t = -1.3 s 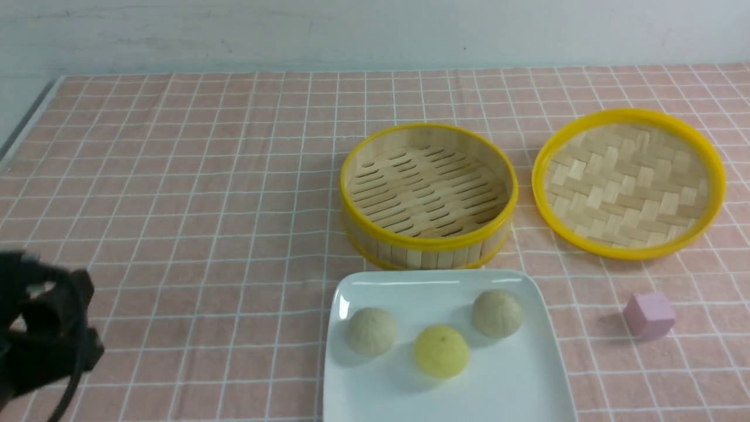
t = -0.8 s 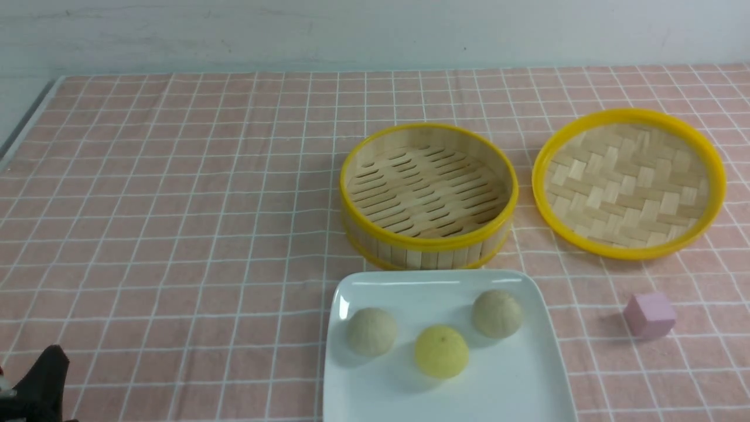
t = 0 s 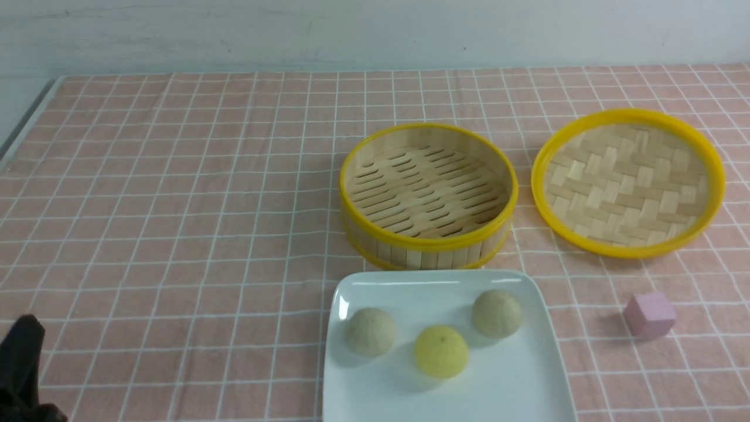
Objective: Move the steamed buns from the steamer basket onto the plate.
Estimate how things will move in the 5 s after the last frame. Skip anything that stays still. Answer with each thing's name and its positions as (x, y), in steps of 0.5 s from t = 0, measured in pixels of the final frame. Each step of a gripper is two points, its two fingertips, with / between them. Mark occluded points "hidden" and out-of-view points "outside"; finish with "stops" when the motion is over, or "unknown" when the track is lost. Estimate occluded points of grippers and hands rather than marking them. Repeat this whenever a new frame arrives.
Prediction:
robot's left gripper: outside/(33, 331) outside/(32, 317) (1, 416)/(64, 410) outside/(40, 411) outside outside stops

